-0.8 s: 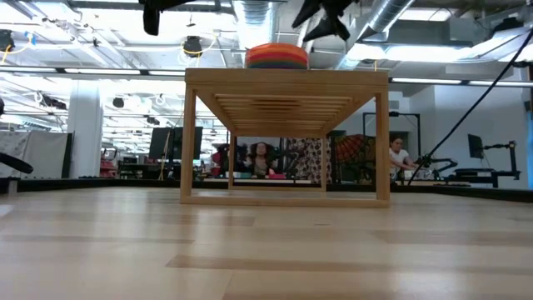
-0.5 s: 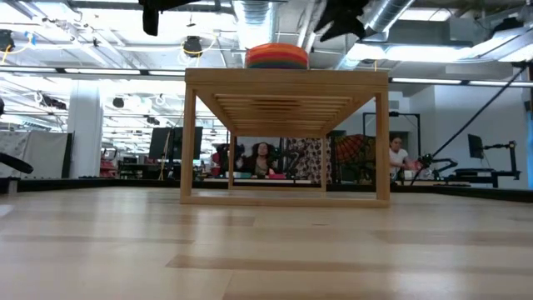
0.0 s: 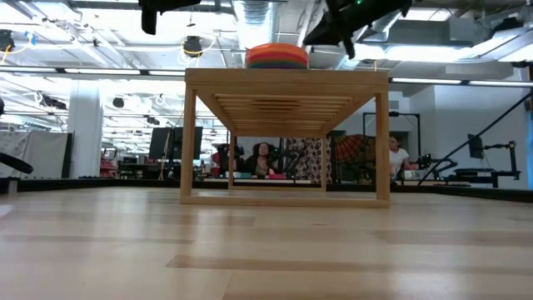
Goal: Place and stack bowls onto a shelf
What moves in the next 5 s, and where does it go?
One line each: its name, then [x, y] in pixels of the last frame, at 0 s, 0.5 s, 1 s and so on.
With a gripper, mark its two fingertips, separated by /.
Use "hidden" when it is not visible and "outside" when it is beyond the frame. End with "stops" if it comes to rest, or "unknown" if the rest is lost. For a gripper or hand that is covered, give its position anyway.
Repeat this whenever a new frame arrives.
robot's left gripper: outside outside outside [134, 21]/[134, 21] [136, 38]/[136, 38] [131, 81]/[131, 81] [130, 82]/[130, 82] [130, 82]/[130, 82] [130, 82]/[130, 82] [131, 81]/[131, 81] [128, 74]/[128, 74]
robot's right gripper: [306, 39]/[306, 40] [308, 17]/[308, 18] outside [317, 6]/[317, 7] [335, 7]/[335, 7] [383, 25]/[383, 26] [418, 46]/[417, 46] [421, 79]/[421, 80] [424, 87]/[421, 91] [427, 67]/[423, 71] [428, 70]/[424, 74]

